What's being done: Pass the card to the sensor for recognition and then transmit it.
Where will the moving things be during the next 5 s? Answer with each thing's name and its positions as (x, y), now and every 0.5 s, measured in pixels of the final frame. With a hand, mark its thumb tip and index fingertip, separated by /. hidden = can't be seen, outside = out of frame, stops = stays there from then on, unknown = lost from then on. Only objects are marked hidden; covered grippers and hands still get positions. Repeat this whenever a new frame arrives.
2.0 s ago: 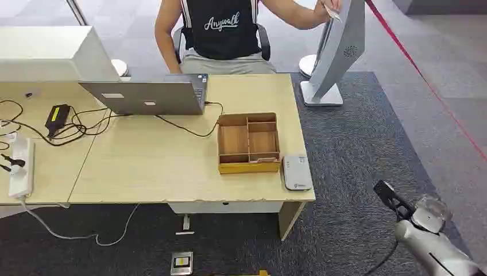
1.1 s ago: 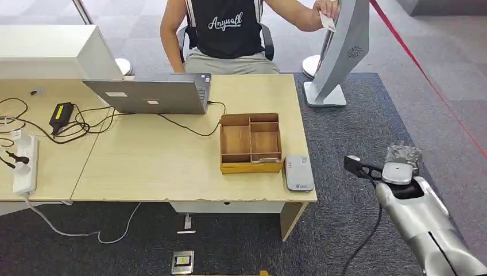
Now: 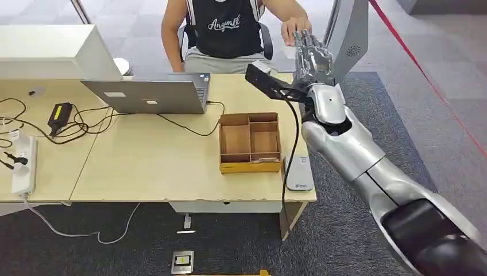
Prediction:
white ID card: (291, 50) (245, 86) (260, 85) hidden hidden hidden hidden (305, 158) (299, 161) (293, 162) (293, 162)
right robot hand: (293, 58)/(297, 33) (259, 81)/(261, 57) (266, 83)/(271, 70) (278, 85)/(285, 72) (291, 87)/(298, 75) (304, 89)/(312, 77) (306, 117)/(314, 103) (308, 144)/(315, 130) (302, 154)/(309, 142) (297, 158)/(304, 146) (297, 158)/(304, 147)
human hand: (286, 42)/(292, 42) (243, 75)/(249, 79) (254, 78)/(259, 81) (258, 82)/(264, 85) (262, 86)/(268, 89) (266, 90)/(272, 94) stops

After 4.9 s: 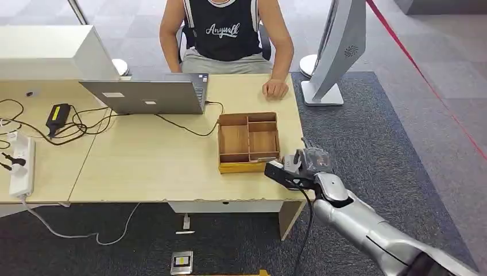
white ID card: (292, 162) (296, 160) (296, 148) (288, 121) (279, 93) hidden hidden hidden hidden (275, 91) (275, 91)
right robot hand: (296, 159)/(304, 148) (299, 155)/(306, 144) (296, 142)/(304, 130) (284, 117)/(292, 104) (272, 92)/(281, 78) (265, 96)/(273, 79) (258, 99)/(266, 81) (258, 97)/(262, 77) (258, 89)/(252, 66) (250, 110)/(238, 77) (248, 145)/(238, 114)
human hand: (264, 92)/(270, 95) (264, 92)/(270, 96) (264, 91)/(271, 93) (264, 86)/(274, 86) (265, 82)/(276, 79) (260, 86)/(270, 85) (256, 89)/(263, 91) (259, 87)/(266, 91) (274, 80)/(281, 85) (277, 84)/(286, 87) (279, 90)/(291, 97)

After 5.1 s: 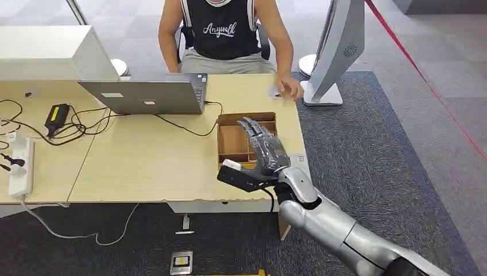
right robot hand: (247, 152)/(238, 122) (243, 175)/(240, 131) (256, 175)/(253, 133) (264, 173)/(261, 132) (266, 173)/(263, 133) (263, 173)/(259, 134) (259, 171)/(254, 135) (261, 170)/(257, 135) (265, 170)/(261, 135) (268, 169)/(265, 135) (270, 167)/(267, 132)

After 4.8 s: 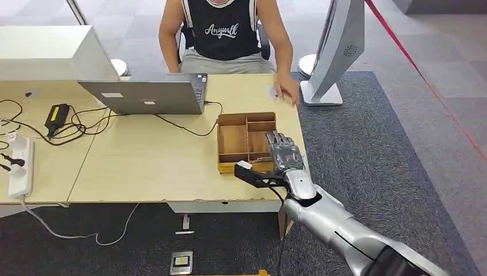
thin beige card: (266, 159) (266, 159) (266, 159) (266, 159) (265, 156) (264, 153) (263, 152) (263, 152) (263, 122) (264, 84) (264, 62)
right robot hand: (270, 168)/(266, 134) (269, 166)/(267, 129) (268, 166)/(264, 131) (267, 165)/(262, 134) (264, 162)/(264, 140) (261, 158)/(265, 145) (260, 158)/(266, 146) (260, 157)/(265, 145) (260, 137)/(267, 118) (260, 111)/(270, 85) (254, 89)/(263, 58)
human hand: (279, 95)/(294, 105) (279, 95)/(294, 105) (279, 95)/(294, 105) (279, 95)/(294, 105) (279, 95)/(294, 105) (279, 95)/(294, 105) (279, 95)/(294, 105) (279, 95)/(294, 105) (269, 83)/(283, 91) (257, 68)/(269, 73) (251, 60)/(261, 64)

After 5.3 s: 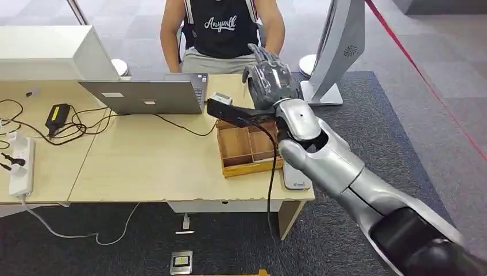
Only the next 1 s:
right robot hand: (244, 79)/(250, 47) (241, 73)/(247, 49) (256, 85)/(263, 61)
human hand: (253, 61)/(262, 66) (252, 66)/(259, 71) (251, 76)/(259, 79)

